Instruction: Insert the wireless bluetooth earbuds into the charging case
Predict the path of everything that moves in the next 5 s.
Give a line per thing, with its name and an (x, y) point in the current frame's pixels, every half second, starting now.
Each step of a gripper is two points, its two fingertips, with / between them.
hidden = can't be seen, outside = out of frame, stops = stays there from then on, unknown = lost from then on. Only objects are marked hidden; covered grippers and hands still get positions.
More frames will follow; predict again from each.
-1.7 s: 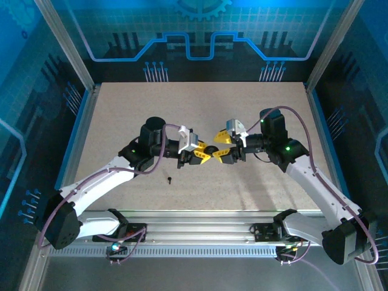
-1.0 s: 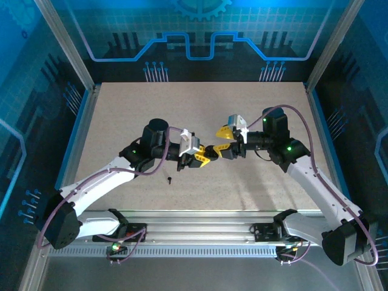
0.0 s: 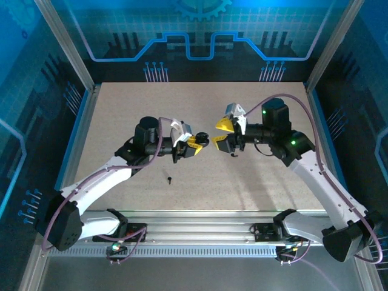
black earbud charging case: (202, 140) (175, 135) (151, 133) (145, 136) (144, 138) (144, 138) (144, 138) (144, 138) (145, 139) (153, 141) (163, 143)
robot's left gripper: (200, 143)/(201, 146) (176, 136)/(178, 138) (151, 137)/(154, 137) (146, 141)/(148, 141) (145, 143)/(148, 142) (145, 142)/(148, 142) (145, 143)/(148, 143) (145, 143)/(148, 143) (146, 144)/(148, 144) (151, 143)/(154, 143) (162, 148)/(164, 148)
robot's right gripper: (212, 139)/(216, 127) (201, 149)/(208, 144) (183, 169)/(193, 168) (168, 173)/(177, 173) (168, 180)/(175, 180) (167, 179)/(173, 179) (169, 179)/(174, 179) (170, 179)/(174, 179) (177, 177)/(180, 176) (190, 171)/(193, 171) (197, 167)/(201, 167)

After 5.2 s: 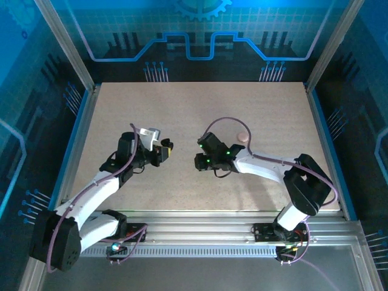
black earbud charging case: (167, 145) (177, 154) (187, 159) (192, 160) stops
black wireless earbud: hidden hidden (203, 154) (199, 156) (194, 158) (193, 159) (192, 159) stops
robot's left gripper: (167, 149)/(169, 150) (176, 156)/(178, 157) (188, 166)/(189, 169) (190, 164)/(191, 167) stops
robot's right gripper: (198, 163)/(201, 162) (205, 158)/(208, 157) (203, 151)/(206, 149) (200, 155)/(202, 152) (195, 157)/(197, 154) (194, 157)/(195, 155) (193, 156)/(195, 153) (191, 158)/(193, 155) stops

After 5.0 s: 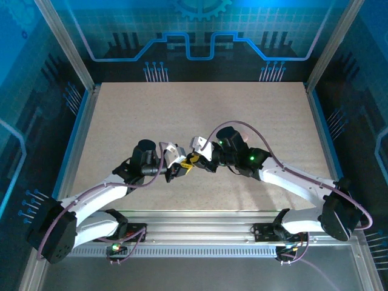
black earbud charging case: (192, 160) (192, 160) (192, 159) (193, 155) (194, 155) (195, 156) (195, 155) (193, 151) (191, 148) stops
black wireless earbud: (190, 161) (190, 161) (191, 159) (192, 156) (193, 157) (194, 157) (194, 156) (191, 152) (190, 149) stops
robot's left gripper: (190, 163)/(191, 166) (190, 163)/(191, 166) (190, 162)/(191, 165) (192, 159)/(194, 161) (193, 158)/(194, 161) (193, 160)/(194, 163) (192, 158)/(194, 161) (189, 154)/(191, 155) (190, 151)/(191, 153) stops
robot's right gripper: (192, 159)/(193, 156) (192, 161)/(193, 156) (191, 163)/(193, 156) (200, 153)/(204, 146) (210, 156)/(214, 153) (228, 148)/(234, 145) (234, 146)/(237, 139) (230, 151)/(229, 144) (232, 156)/(231, 148) (233, 158)/(232, 151) (233, 157)/(232, 152)

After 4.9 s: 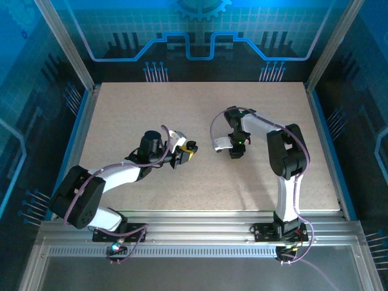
black earbud charging case: (192, 147) (191, 147) (190, 147) (196, 145) (198, 141) (199, 139) (199, 138) (199, 136) stops
black wireless earbud: (190, 148) (190, 148) (189, 148) (195, 147) (196, 142) (198, 140) (198, 139) (198, 138) stops
black wireless earbud: hidden hidden hidden hidden (215, 149) (211, 141) (208, 140) (205, 139) (202, 136) (201, 134) (199, 130)
robot's left gripper: (190, 151)/(192, 152) (190, 151)/(191, 152) (189, 151)/(190, 152) (195, 149)/(196, 151) (196, 145)/(198, 147) (198, 143)/(199, 145) (198, 142)/(200, 144) (199, 141)/(200, 143) stops
robot's right gripper: (233, 157)/(232, 152) (233, 155)/(232, 153) (233, 150)/(233, 146) (221, 153)/(222, 149) (215, 148)/(217, 145) (212, 141)/(214, 139) (211, 140)/(213, 138) (206, 139)/(209, 137) (202, 136)/(205, 134) (201, 133)/(204, 131) (200, 128)/(202, 126)

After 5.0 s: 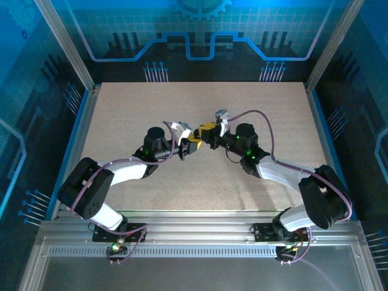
black earbud charging case: (199, 133) (198, 130) (197, 129) (196, 129) (195, 130) (188, 136) (182, 151) (176, 159) stops
black wireless earbud: (198, 135) (196, 131) (195, 129) (194, 129) (193, 131) (187, 137) (180, 153) (175, 160) stops
black wireless earbud: (199, 130) (198, 129) (198, 129) (199, 139) (206, 182) stops
robot's left gripper: (199, 139)/(200, 141) (199, 134)/(200, 136) (197, 133)/(198, 135) (197, 133)/(198, 135) (195, 134)/(197, 136) (187, 141)/(189, 143) (181, 163)/(182, 165) (174, 162)/(177, 164) stops
robot's right gripper: (200, 128)/(202, 126) (199, 126)/(201, 125) (199, 125)/(201, 124) (198, 127)/(200, 125) (199, 131)/(202, 129) (213, 148)/(218, 148) (212, 170)/(219, 171) (202, 176)/(210, 177) (203, 181)/(211, 182) stops

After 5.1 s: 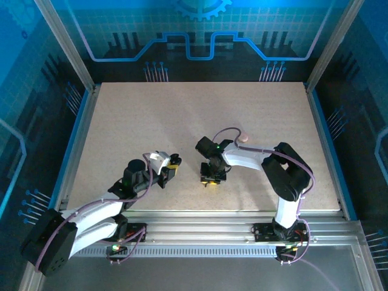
black earbud charging case: (175, 160) (176, 159) (177, 158) (178, 159) (179, 159) (179, 158) (179, 158) (184, 158) (191, 156) (196, 154) (196, 154)
black wireless earbud: (174, 161) (174, 161) (176, 160) (177, 160) (178, 160) (178, 159) (178, 159) (183, 159) (189, 157) (195, 155) (195, 155)
black wireless earbud: (206, 183) (208, 184) (212, 186) (213, 186) (213, 186) (213, 186) (214, 186) hidden hidden hidden (201, 157)
robot's left gripper: (174, 164)/(176, 166) (175, 163)/(177, 165) (176, 163)/(178, 165) (178, 162)/(180, 164) (178, 162)/(180, 164) (178, 162)/(180, 164) (178, 162)/(180, 164) (183, 162)/(185, 164) (191, 160)/(193, 162) (194, 158)/(196, 160) (195, 157)/(197, 160)
robot's right gripper: (205, 182)/(210, 183) (207, 183)/(212, 184) (212, 183)/(216, 184) (213, 182)/(218, 184) (210, 182)/(216, 184) (212, 184)/(217, 185) (213, 184)/(217, 185) (215, 175)/(218, 175) (214, 159)/(217, 159) (206, 150)/(210, 150) (201, 148)/(204, 147)

